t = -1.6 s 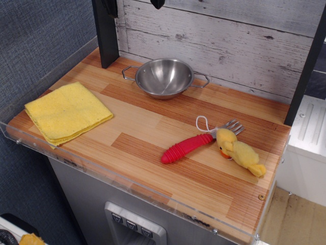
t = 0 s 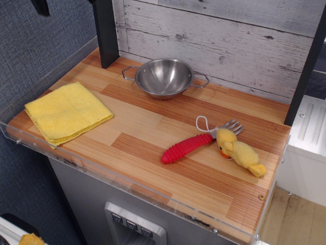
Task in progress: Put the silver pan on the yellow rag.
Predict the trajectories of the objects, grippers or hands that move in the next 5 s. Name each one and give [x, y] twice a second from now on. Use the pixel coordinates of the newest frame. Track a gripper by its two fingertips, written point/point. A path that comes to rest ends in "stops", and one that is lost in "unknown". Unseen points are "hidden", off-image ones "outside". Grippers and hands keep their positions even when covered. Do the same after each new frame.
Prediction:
silver pan: [165, 78] [165, 78] [165, 78] [165, 78] [164, 78] [162, 77] [159, 78] [153, 78] [147, 77] [127, 79] [106, 82]
black robot gripper: [46, 15]/[92, 3] [67, 37]/[108, 25] [88, 59]/[124, 47] [109, 81]/[140, 69] [117, 91]/[145, 79] [121, 99]/[148, 86] [124, 100]/[146, 90] [128, 99]/[140, 92] [123, 92]/[131, 87] [101, 92]/[109, 86] [79, 91]/[87, 86]

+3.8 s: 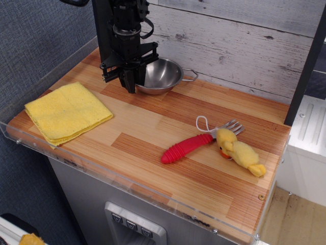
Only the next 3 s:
silver pan: [155, 76] [135, 78] [114, 81] [84, 93] [73, 107] [79, 106] [80, 104]
yellow rag: [68, 113] [68, 113] [68, 113] [68, 113] [68, 113] [75, 108] [78, 105]
black robot gripper: [132, 92]/[140, 87] [110, 92]/[118, 86] [88, 92]/[96, 86] [57, 104]/[65, 98] [45, 121]/[53, 115] [53, 129]/[62, 121] [54, 133]/[69, 122]

